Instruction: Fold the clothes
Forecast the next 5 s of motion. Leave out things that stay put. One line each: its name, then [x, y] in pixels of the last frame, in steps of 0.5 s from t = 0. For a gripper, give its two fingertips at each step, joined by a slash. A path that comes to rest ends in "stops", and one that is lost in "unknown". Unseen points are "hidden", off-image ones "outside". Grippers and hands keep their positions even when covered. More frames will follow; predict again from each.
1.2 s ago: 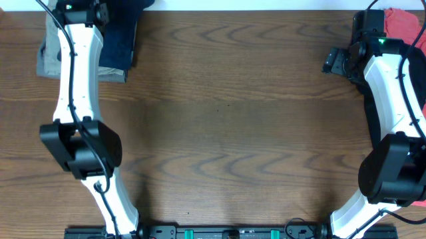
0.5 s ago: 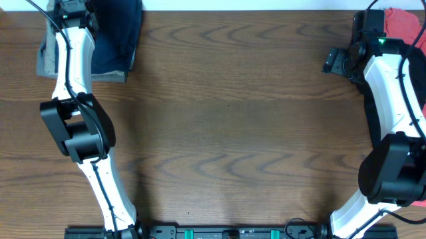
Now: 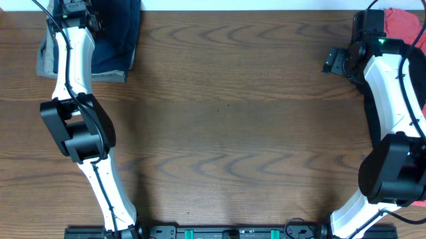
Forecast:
robot's left gripper: [58, 31]/[91, 27] [87, 37]/[122, 29] [115, 55]/[155, 52] [139, 124]/[180, 140] [134, 174]/[170, 184] [143, 150]/[178, 164] [132, 132]/[167, 140] [117, 135]/[153, 137] stops

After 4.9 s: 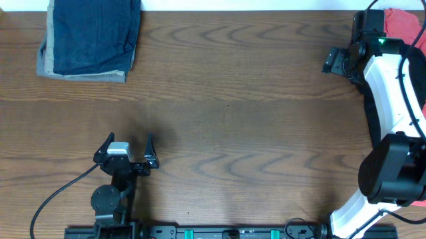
robot's right gripper: [332, 67]/[365, 78] [328, 67]/[361, 76] [288, 51]/[329, 54] [297, 70]/[343, 69] [308, 112]/[344, 109] [300, 134]/[332, 127] [305, 135]/[339, 131] stops

